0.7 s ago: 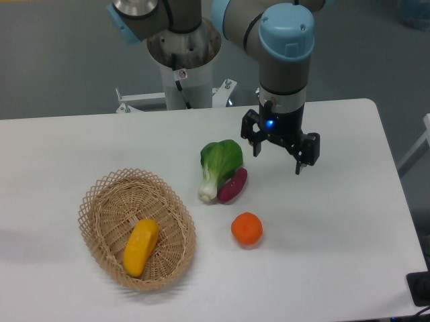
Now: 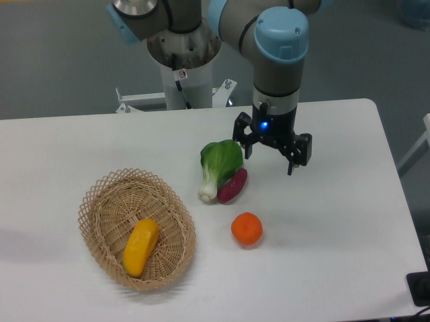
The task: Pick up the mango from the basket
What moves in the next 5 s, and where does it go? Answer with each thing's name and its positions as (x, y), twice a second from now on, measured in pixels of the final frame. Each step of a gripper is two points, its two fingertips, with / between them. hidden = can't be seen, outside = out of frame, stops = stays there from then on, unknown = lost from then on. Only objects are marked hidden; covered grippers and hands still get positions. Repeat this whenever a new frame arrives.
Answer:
yellow mango: (140, 247) (140, 247) (140, 247) (140, 247) (140, 247) (140, 247) (147, 246) (161, 243) (175, 240) (235, 213) (269, 197)
gripper: (291, 171)/(252, 156) (262, 181)/(220, 173) (207, 201)/(166, 193) (171, 226)/(133, 218) (161, 235)/(126, 225) (159, 237)/(126, 227) (152, 238)/(132, 232) (154, 237)/(137, 233) (189, 227)/(170, 223) (253, 203)/(234, 197) (305, 180)/(287, 172)

